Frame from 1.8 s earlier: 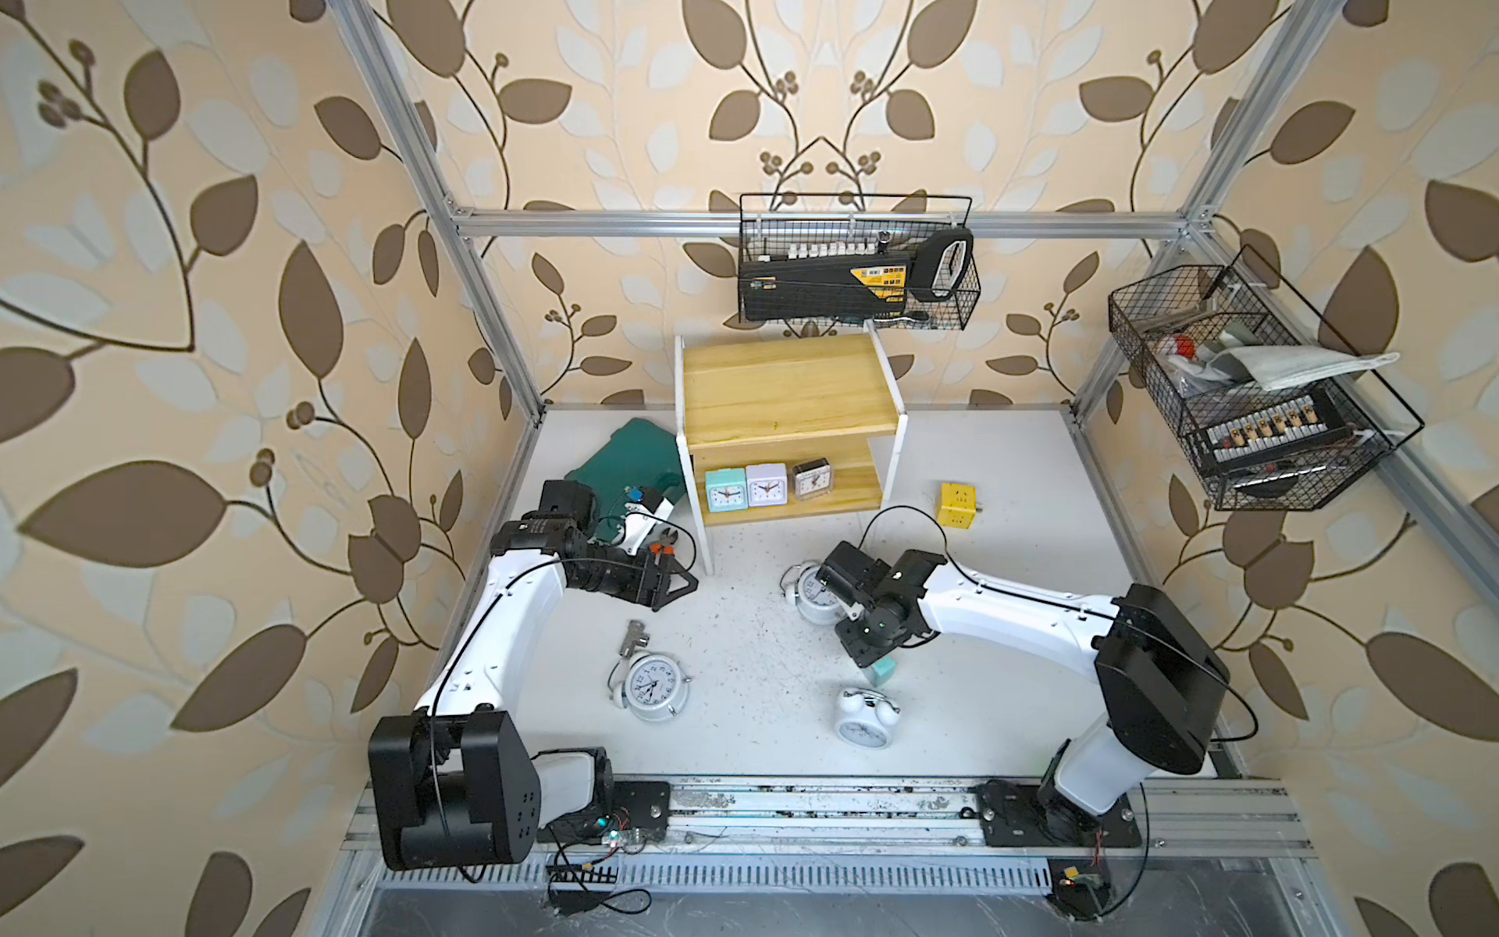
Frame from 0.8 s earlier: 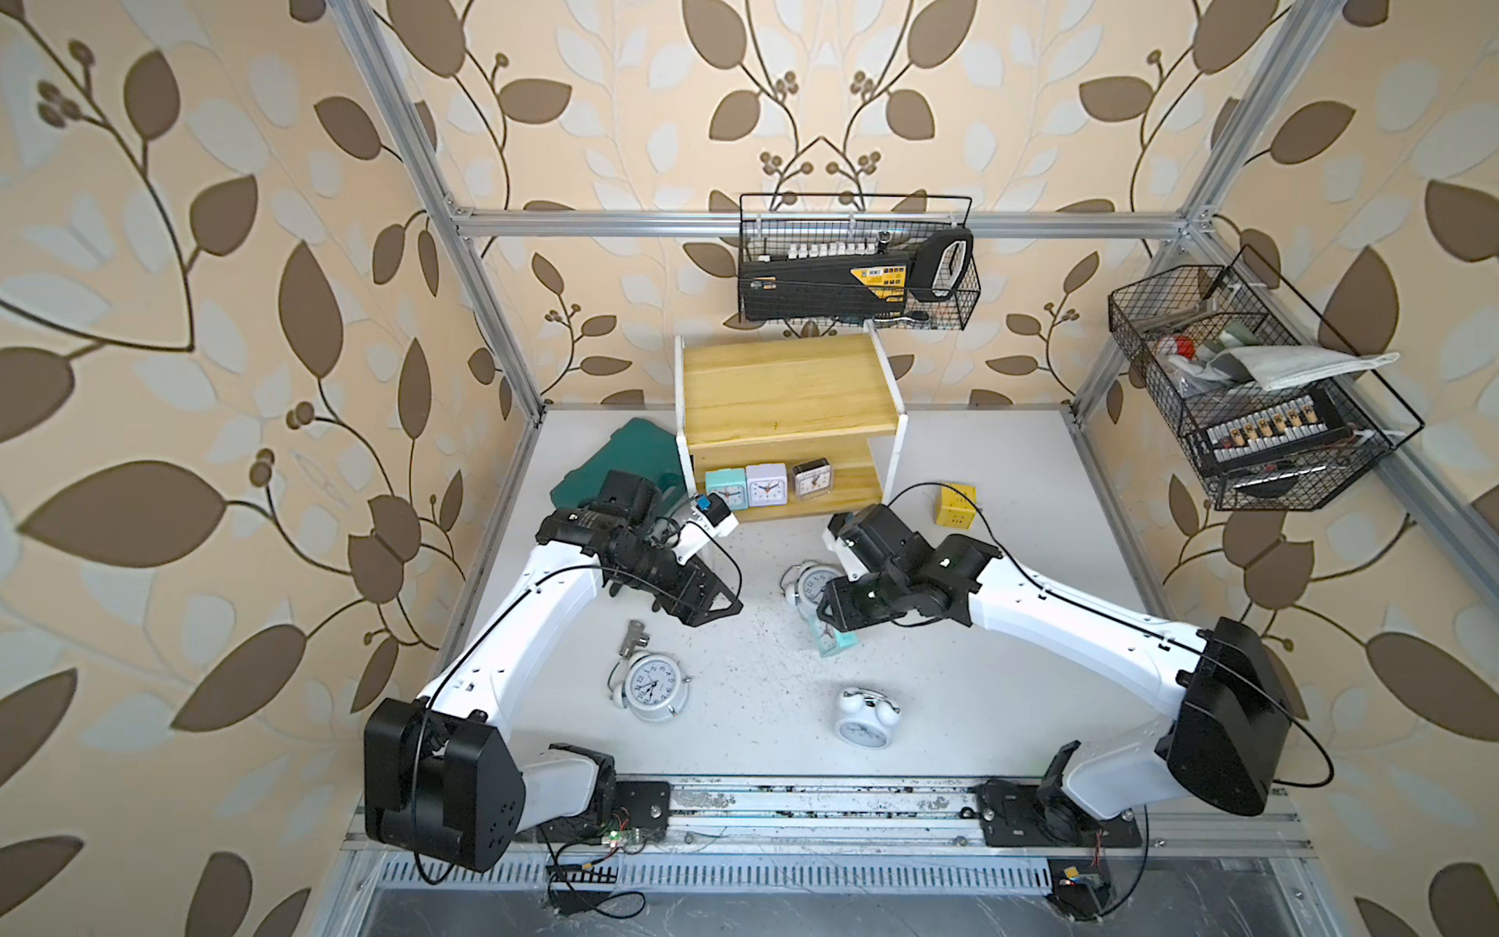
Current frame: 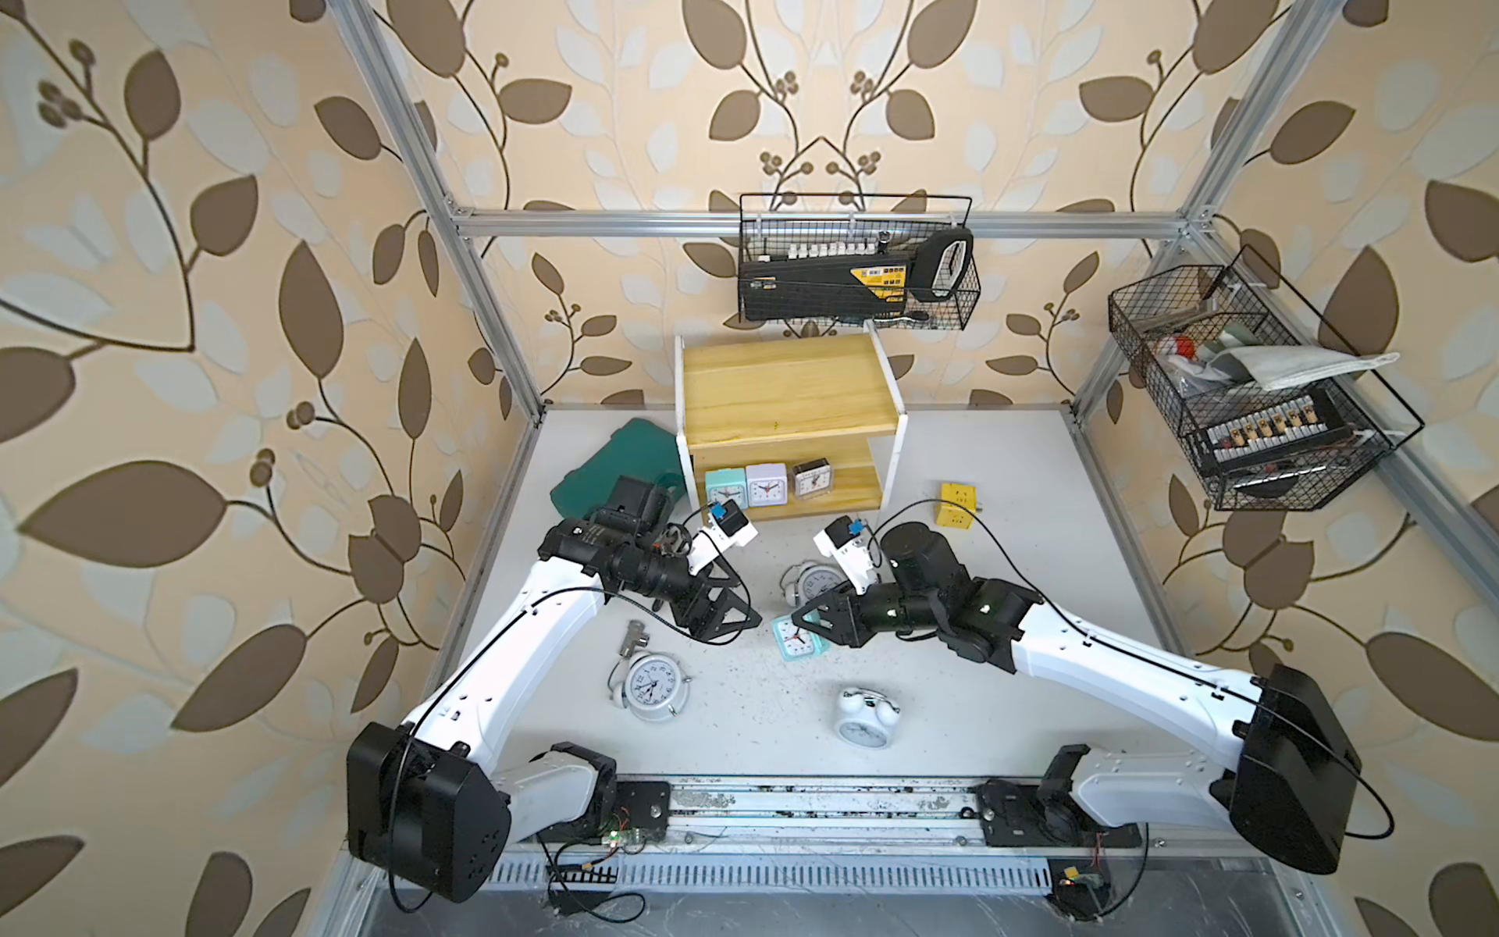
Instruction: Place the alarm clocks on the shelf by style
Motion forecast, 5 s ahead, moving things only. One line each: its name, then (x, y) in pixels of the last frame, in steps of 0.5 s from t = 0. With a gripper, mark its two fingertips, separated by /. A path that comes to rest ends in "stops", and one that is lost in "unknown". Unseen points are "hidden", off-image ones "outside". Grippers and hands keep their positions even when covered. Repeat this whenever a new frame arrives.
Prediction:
mint square alarm clock: (799, 635) (789, 640) (785, 647) (779, 649) (776, 649) (766, 630) (758, 608) (757, 602) (757, 602) (758, 601) (770, 588)
robot's left gripper: (739, 582)/(758, 621) (745, 585)/(762, 622) (754, 604)/(765, 633) (759, 620)/(765, 647) (763, 629)/(765, 643) (755, 615)/(760, 630) (747, 593)/(756, 607) stops
robot's right gripper: (795, 618)/(806, 611) (787, 621)/(795, 614) (779, 633)/(783, 621) (772, 626)/(773, 615) (769, 629)/(770, 616) (771, 603)/(790, 586) (764, 581)/(794, 586) (767, 571)/(799, 601) (751, 577)/(777, 610) (753, 580)/(770, 605) (766, 573)/(786, 591)

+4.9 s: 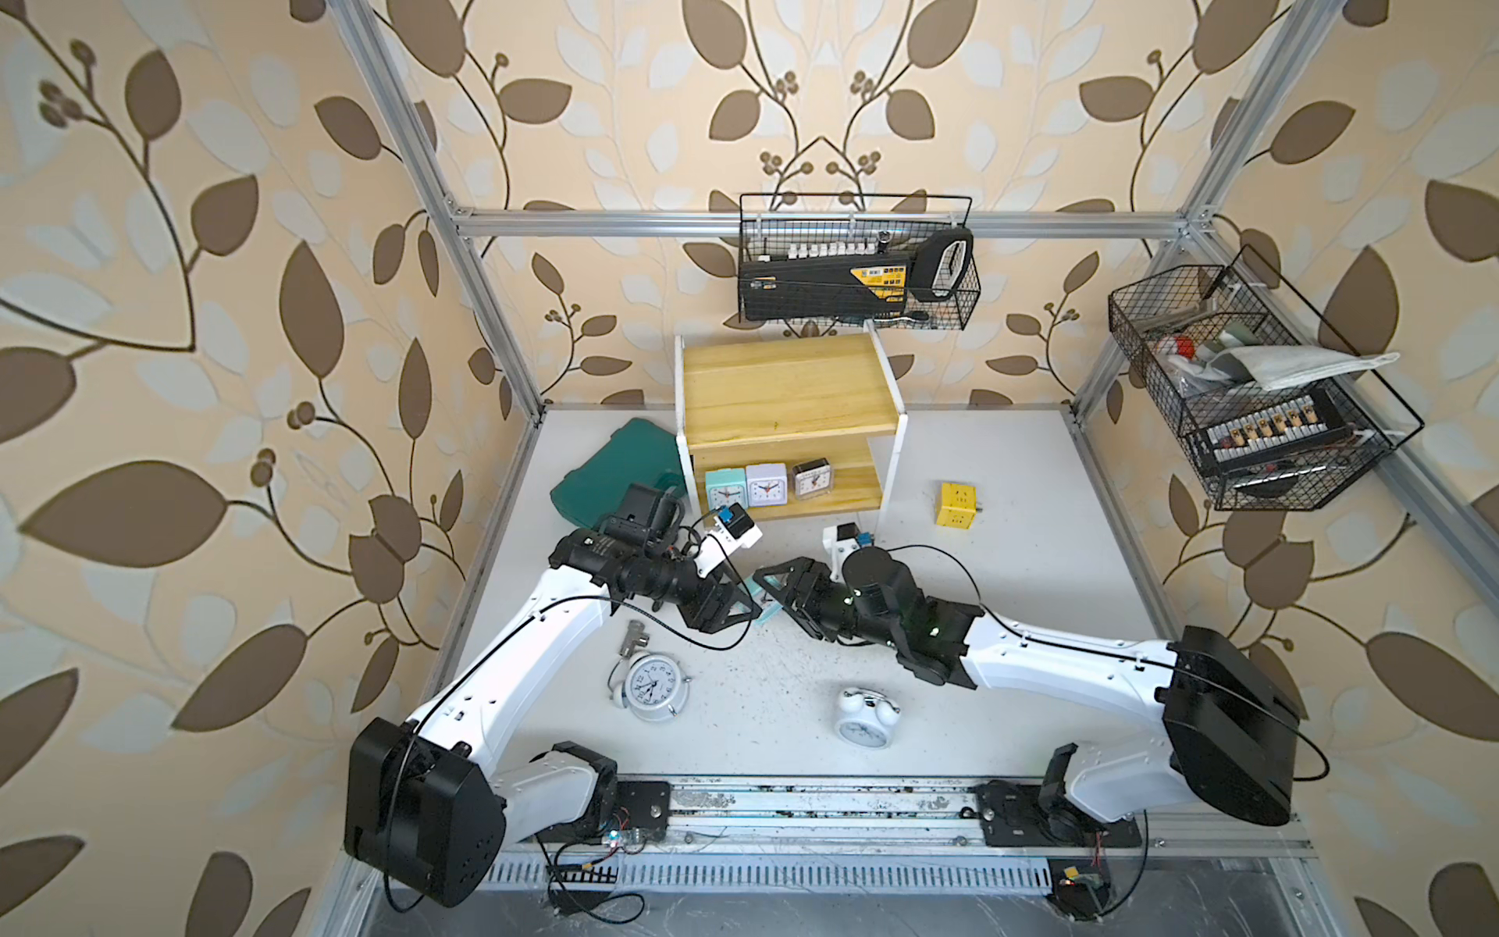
mint square alarm clock: (764, 595) (797, 562) (830, 528) (850, 499) (850, 488) (850, 478) stops
robot's right gripper: (758, 576)/(777, 597) (787, 558)/(818, 561) (827, 528)/(863, 522) (835, 494)/(873, 490) (838, 480)/(877, 477) (838, 469)/(877, 468) stops

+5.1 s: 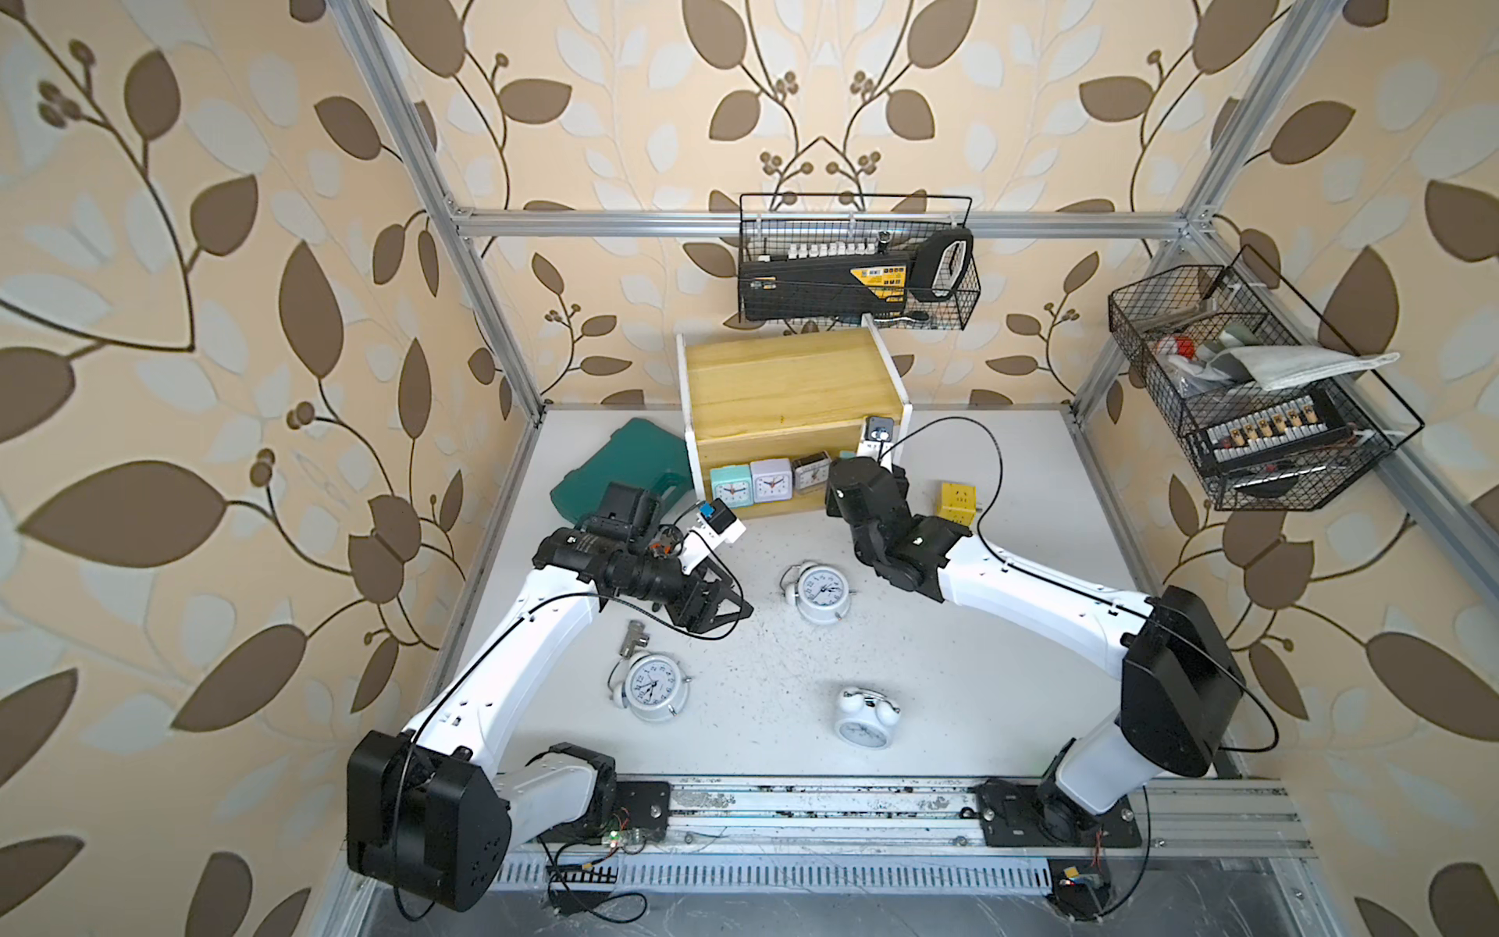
robot's right gripper: (840, 462)/(878, 465) (838, 475)/(880, 477) (840, 483)/(878, 482) (844, 479)/(881, 478) (840, 478)/(878, 477) (837, 478)/(879, 477) (833, 479)/(886, 477) (845, 488)/(892, 489) stops

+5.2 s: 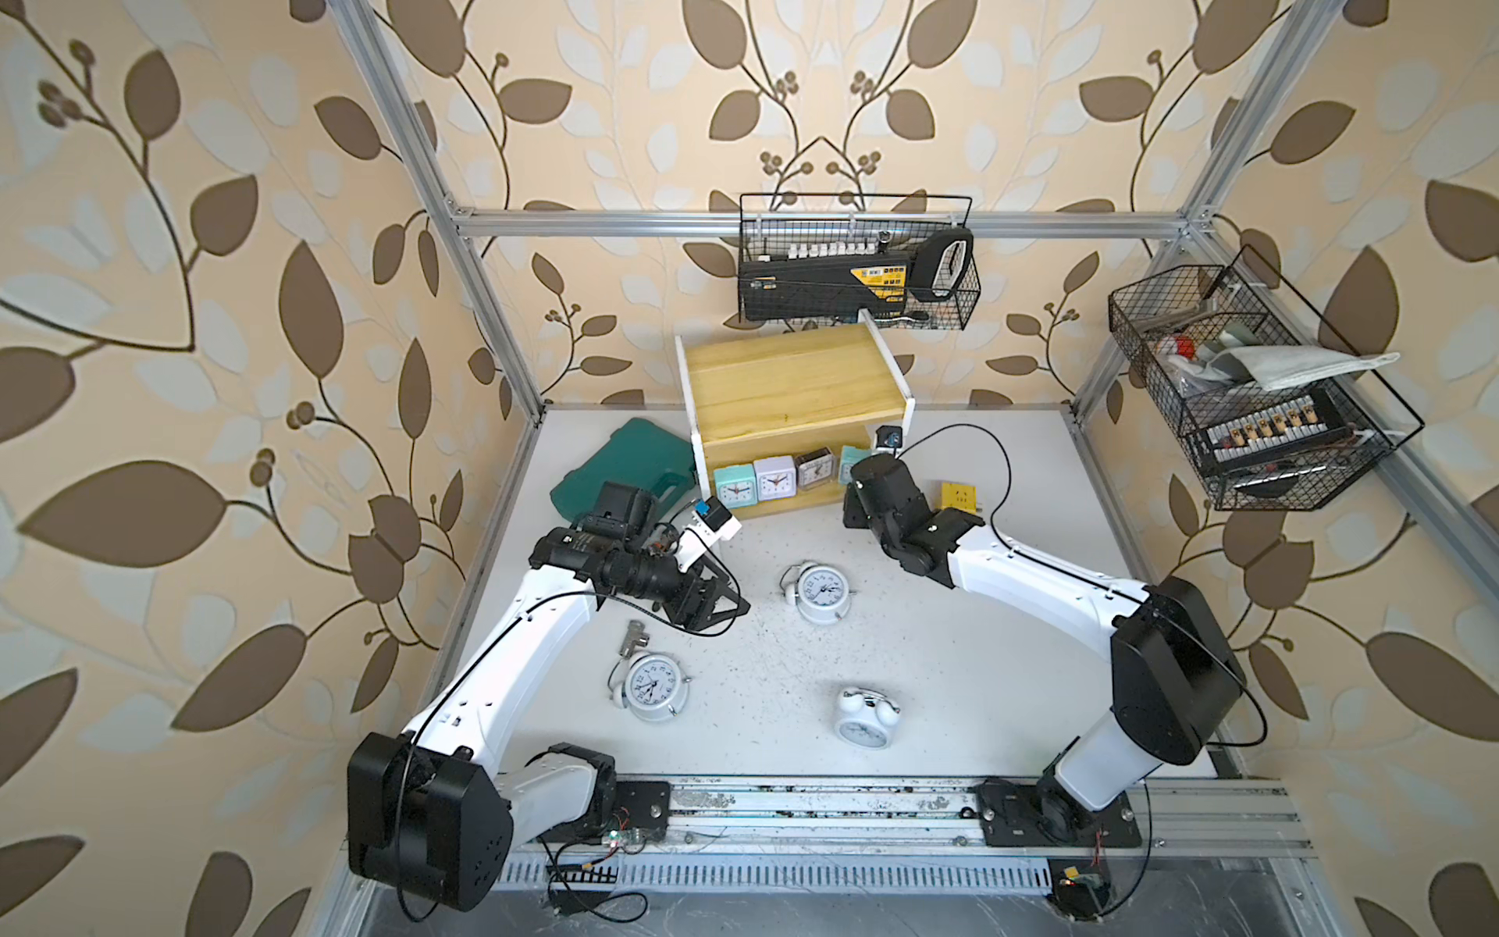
robot's left gripper: (728, 582)/(747, 608) (728, 582)/(747, 608) (728, 582)/(747, 608) (727, 582)/(746, 608) (724, 586)/(744, 614) (689, 607)/(712, 658) (656, 659)/(667, 717) (655, 653)/(665, 712) (651, 596)/(676, 647) (646, 570)/(685, 604) (643, 559)/(688, 583)
robot's right gripper: (856, 485)/(878, 486) (857, 480)/(875, 482) (859, 481)/(876, 482) (871, 480)/(887, 483) (861, 484)/(893, 488) (828, 549)/(876, 540) (811, 589)/(854, 574) (755, 652)/(792, 619) (702, 719)/(728, 659) (662, 709)/(688, 648) (646, 718)/(671, 657)

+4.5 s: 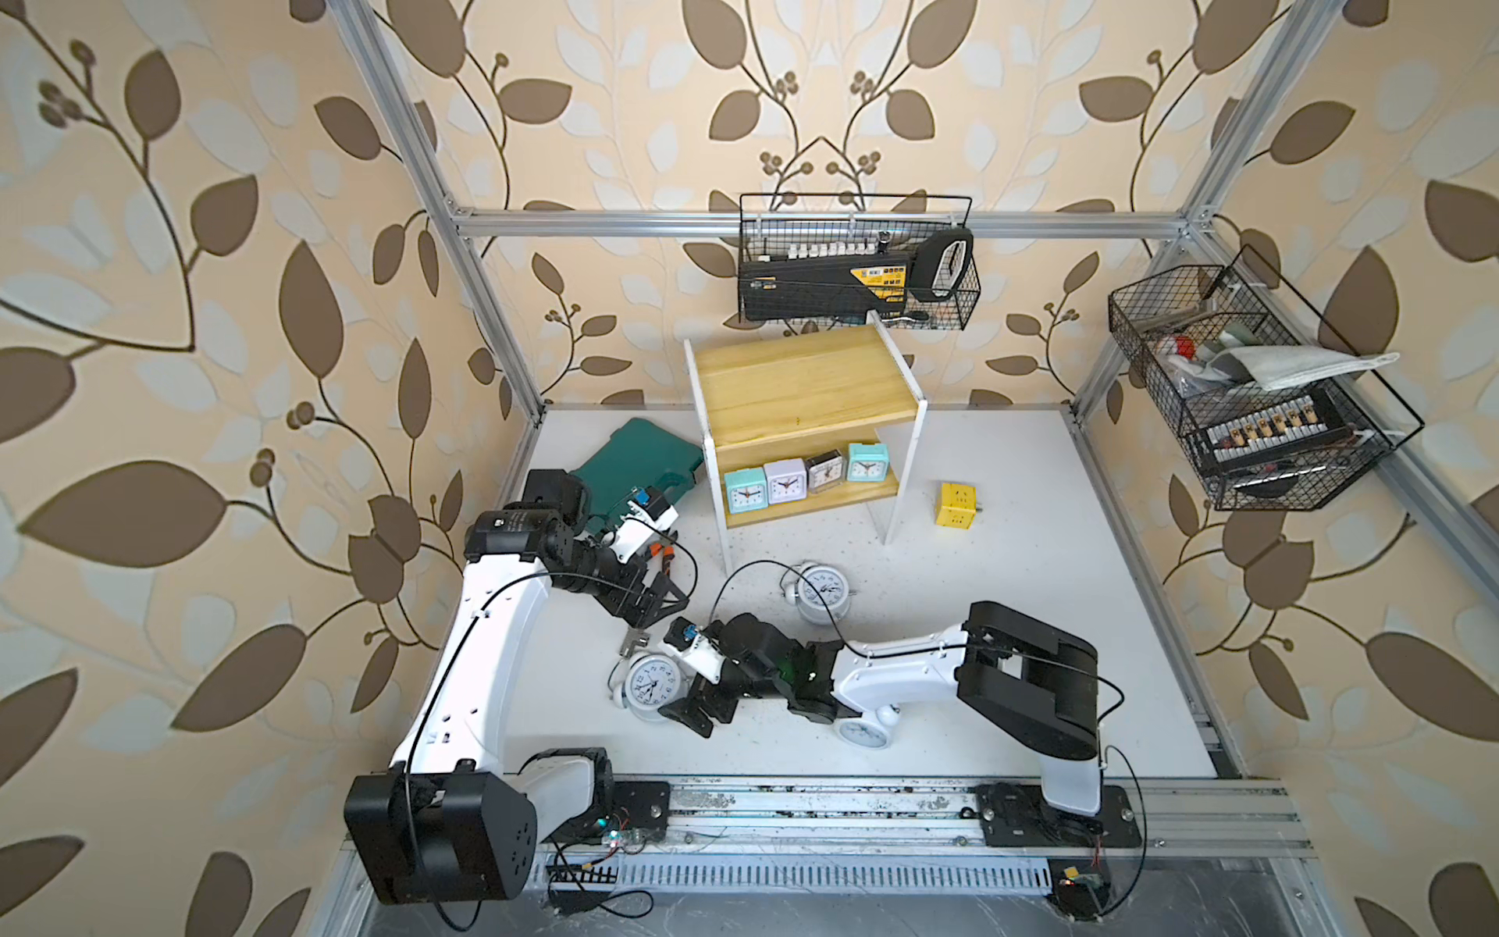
white twin-bell alarm clock: (651, 684) (653, 686) (655, 688) (668, 674) (701, 636) (734, 598) (747, 580) (746, 579) (740, 579) (735, 568) (719, 515)
robot's left gripper: (646, 570)/(685, 604) (643, 559)/(688, 583) (643, 559)/(688, 581) (648, 555)/(693, 574) (662, 547)/(703, 561) (680, 550)/(712, 556) (697, 561)/(718, 563) (716, 573)/(732, 578) (719, 577)/(730, 582) (715, 578)/(727, 585) (695, 509)/(711, 524)
robot's right gripper: (662, 709)/(688, 648) (646, 718)/(671, 657) (643, 716)/(664, 663) (667, 715)/(686, 663) (696, 666)/(725, 616) (714, 624)/(756, 582) (723, 605)/(770, 568) (717, 603)/(766, 566) (714, 599)/(764, 565) (705, 606)/(763, 564) (724, 639)/(776, 578)

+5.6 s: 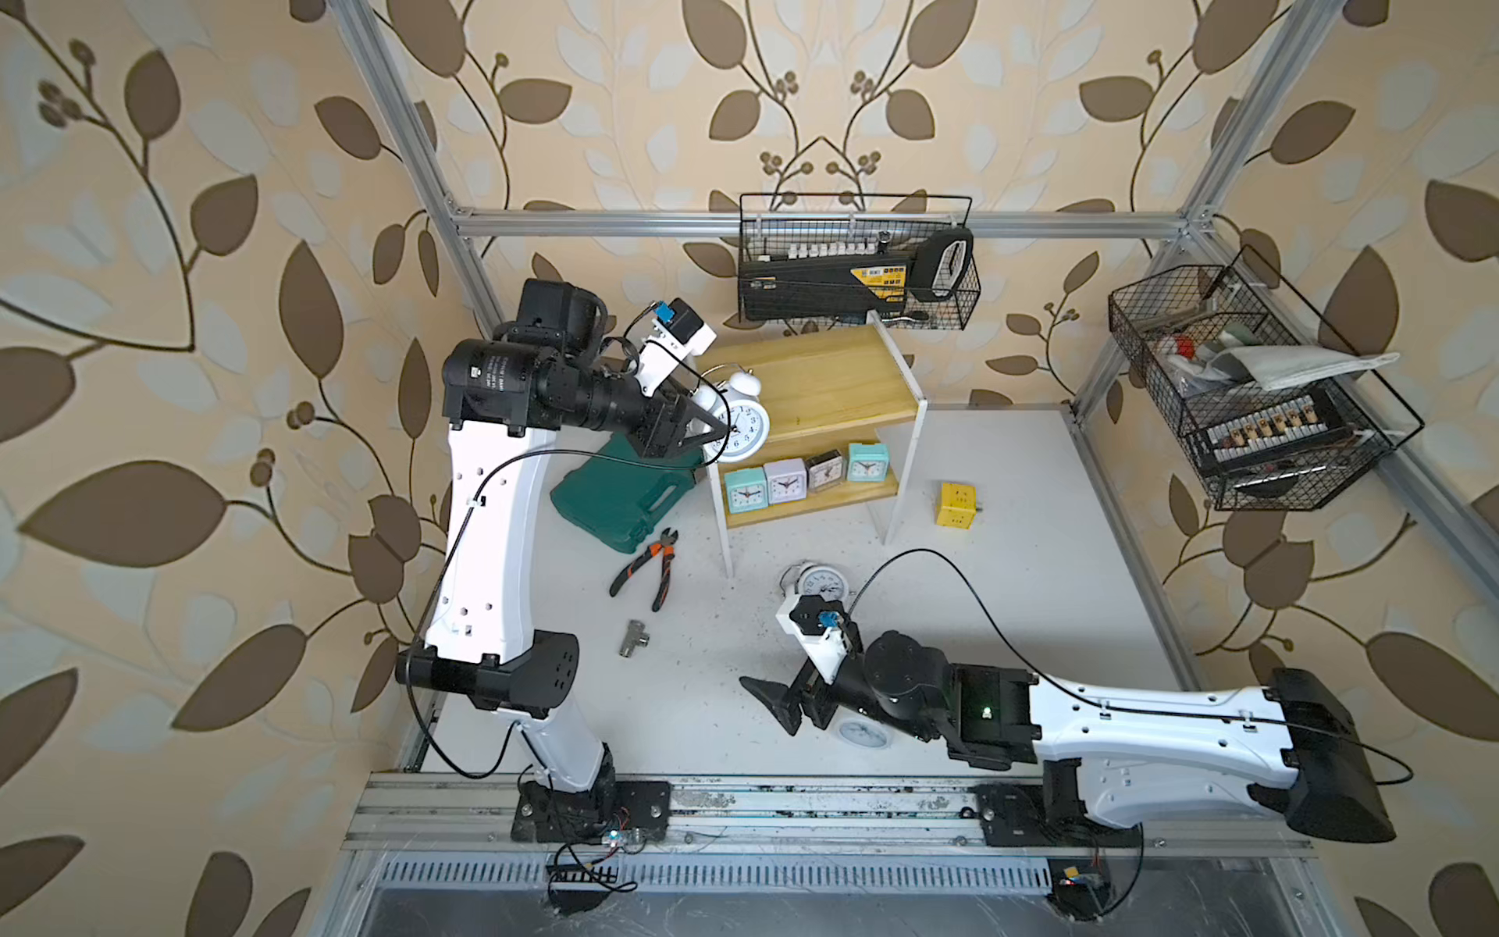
white twin-bell alarm clock: (733, 419) (738, 398) (742, 387) stops
robot's left gripper: (705, 411)/(723, 432) (709, 387)/(728, 408) (715, 377)/(733, 398) (710, 367)/(739, 402) (705, 368)/(736, 404) (696, 367)/(731, 404) (686, 370)/(727, 412) (662, 412)/(711, 461) (677, 470)/(720, 510) (688, 499)/(727, 537) (693, 514)/(730, 549)
robot's right gripper: (743, 680)/(785, 616) (733, 700)/(772, 638) (735, 704)/(772, 641) (738, 705)/(775, 642) (744, 694)/(785, 635) (794, 632)/(847, 598) (817, 593)/(871, 578) (808, 606)/(856, 579) (818, 619)/(852, 575) (810, 609)/(839, 566) (810, 608)/(833, 573)

